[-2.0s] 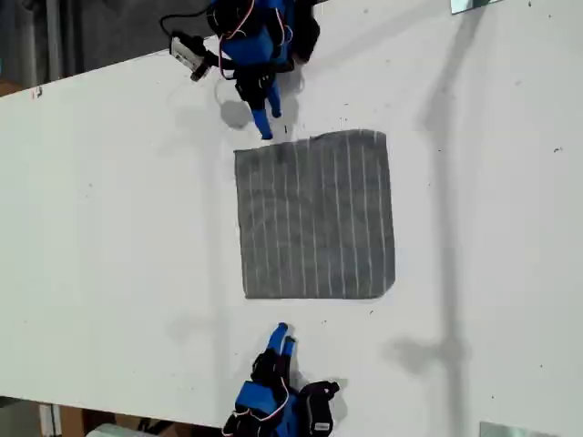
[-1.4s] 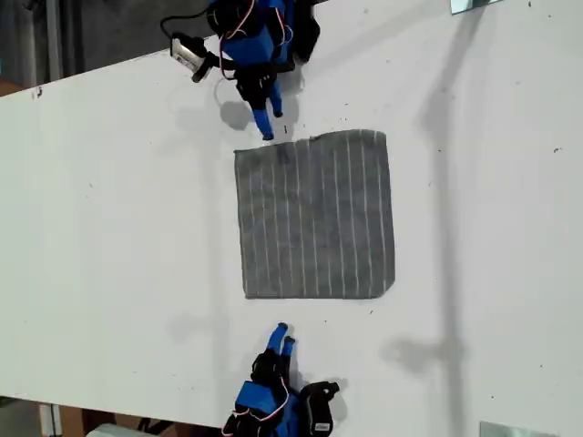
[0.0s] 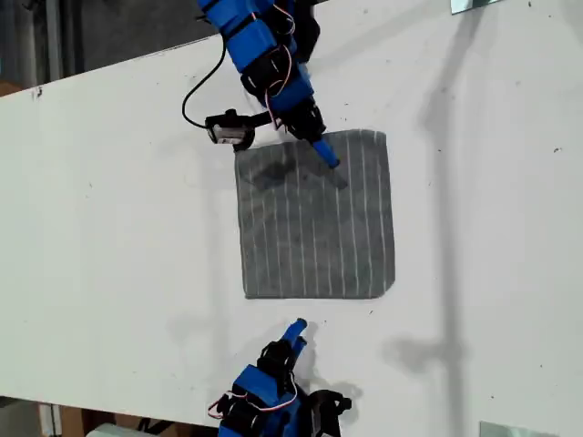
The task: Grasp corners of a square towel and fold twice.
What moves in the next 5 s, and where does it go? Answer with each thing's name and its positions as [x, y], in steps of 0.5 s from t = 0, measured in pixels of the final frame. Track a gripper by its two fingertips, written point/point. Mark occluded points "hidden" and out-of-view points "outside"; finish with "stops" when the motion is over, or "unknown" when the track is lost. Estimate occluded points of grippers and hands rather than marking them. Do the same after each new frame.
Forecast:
gray striped towel: [315, 217] [315, 217] [315, 217] [315, 217] [315, 217] [315, 218] [315, 218] [316, 222] [316, 227] [308, 236] [283, 237]
robot's left gripper: [302, 335]/[304, 325] [320, 334]/[324, 321] [325, 332]/[329, 320] [326, 330]/[330, 318] [332, 330]/[337, 315] [354, 311]/[364, 294] [371, 302]/[381, 285] [380, 295]/[387, 282] [382, 292]/[382, 292] [352, 305]/[352, 305] [283, 296]/[283, 296]
robot's right gripper: [319, 136]/[311, 108] [344, 129]/[330, 96] [361, 124]/[348, 94] [366, 136]/[358, 118] [368, 157]/[367, 157] [366, 160]/[366, 160] [367, 161]/[367, 161] [369, 162]/[369, 162] [369, 168]/[369, 168] [337, 178]/[337, 178] [262, 195]/[262, 195]

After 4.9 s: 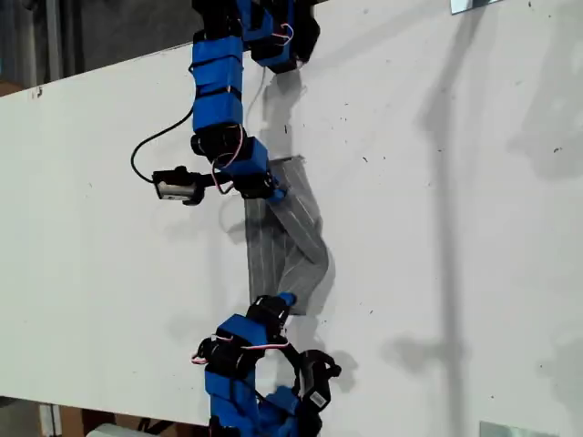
gray striped towel: [285, 238] [273, 236] [271, 237] [269, 237] [271, 237] [271, 237] [271, 236] [271, 236] [272, 201] [271, 187] [265, 215]
robot's left gripper: [291, 297]/[291, 297] [249, 301]/[249, 301] [235, 308]/[235, 308] [257, 312]/[257, 312] [267, 311]/[268, 306] [266, 318]/[272, 295] [265, 318]/[272, 292] [259, 347]/[258, 326] [276, 351]/[273, 336] [280, 345]/[276, 333] [283, 343]/[278, 331]
robot's right gripper: [272, 196]/[272, 196] [234, 180]/[234, 179] [230, 176]/[230, 176] [255, 171]/[255, 171] [263, 170]/[261, 162] [261, 163]/[251, 125] [254, 148]/[245, 108] [263, 155]/[254, 122] [272, 118]/[271, 118] [261, 138]/[261, 137] [246, 208]/[246, 208]

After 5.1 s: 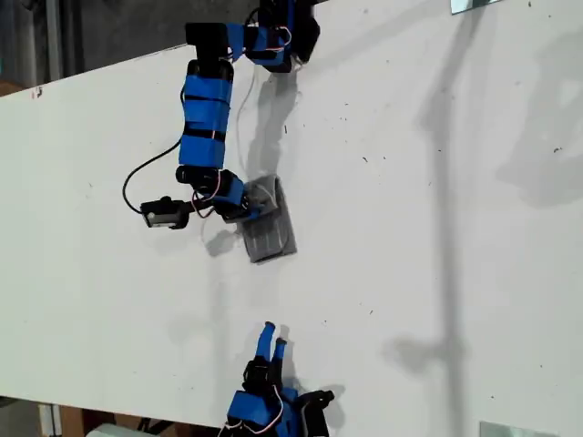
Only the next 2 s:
robot's left gripper: [284, 343]/[279, 331] [286, 343]/[281, 330] [287, 342]/[284, 329] [287, 339]/[286, 328] [289, 338]/[292, 328]
robot's right gripper: [246, 213]/[246, 213] [241, 226]/[233, 199] [257, 175]/[254, 145] [282, 150]/[284, 123] [294, 120]/[298, 104]

